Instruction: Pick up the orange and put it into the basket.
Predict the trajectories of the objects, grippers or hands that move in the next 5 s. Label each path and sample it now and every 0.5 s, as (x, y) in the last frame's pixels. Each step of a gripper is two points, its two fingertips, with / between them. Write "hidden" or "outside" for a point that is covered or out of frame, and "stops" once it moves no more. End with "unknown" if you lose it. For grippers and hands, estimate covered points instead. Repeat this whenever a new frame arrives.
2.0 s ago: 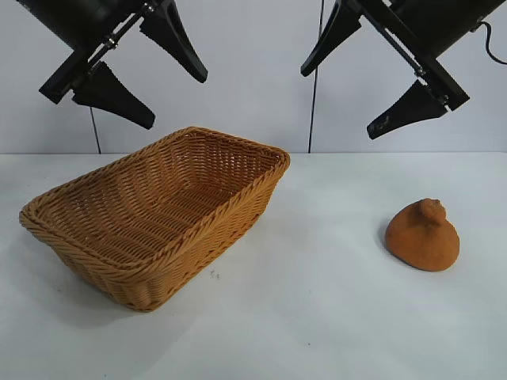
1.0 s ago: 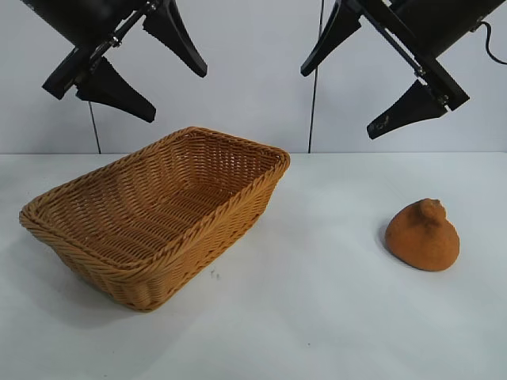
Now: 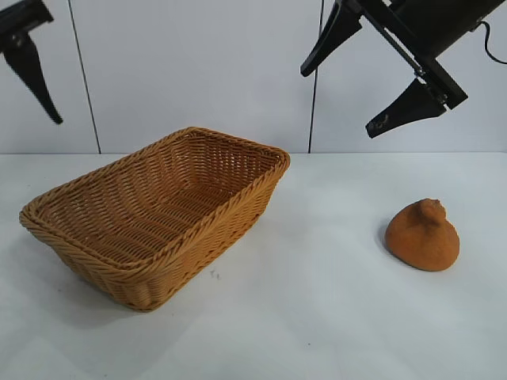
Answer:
brown wicker basket: (154, 218) (154, 218) (154, 218) (161, 208) (169, 198) (192, 180) (217, 219) (226, 228) stops
robot's left gripper: outside/(45, 137) (7, 231)/(54, 195) (43, 270)/(84, 236) (63, 279)/(84, 261) (62, 233)/(68, 229) (82, 172)/(88, 169) (104, 214)/(110, 212) (120, 220)/(126, 218) (105, 223)/(144, 211) (61, 118)/(104, 113) outside

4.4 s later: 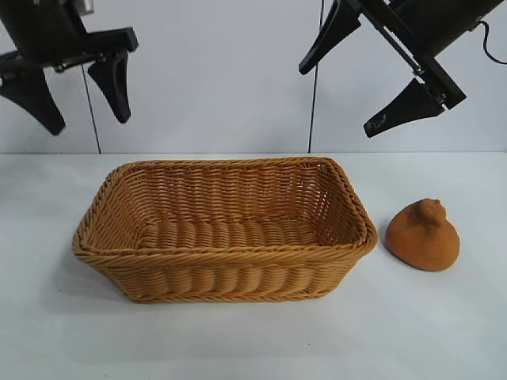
plush orange: (422, 235) (422, 235) (422, 235) (422, 235) (422, 235) (422, 235) (422, 235) (422, 236) (436, 213) (436, 125) (308, 114)
robot's left gripper: (71, 131)/(114, 125) outside outside outside stops
robot's right gripper: (315, 88)/(355, 125) (315, 88)/(355, 125) (315, 88)/(355, 125) (315, 88)/(355, 125) (317, 76)/(356, 114) (378, 102)/(427, 121) (437, 147)/(491, 155) (407, 236)/(445, 244) (432, 213)/(436, 213) (440, 115)/(444, 116) (294, 109)/(298, 110)

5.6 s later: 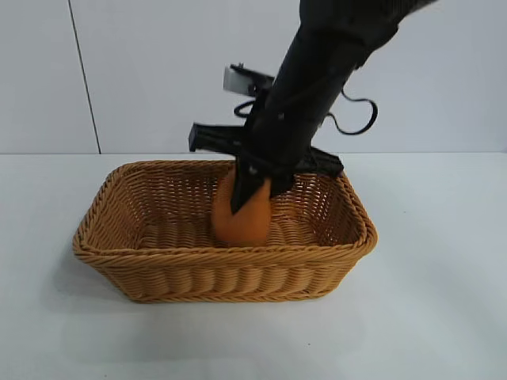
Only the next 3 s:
plush orange: (242, 207) (244, 235) stops
robot's right gripper: (239, 214)/(243, 214) (220, 202)/(266, 204) (249, 106)/(297, 101) (387, 83)/(435, 79) (472, 82)/outside outside outside

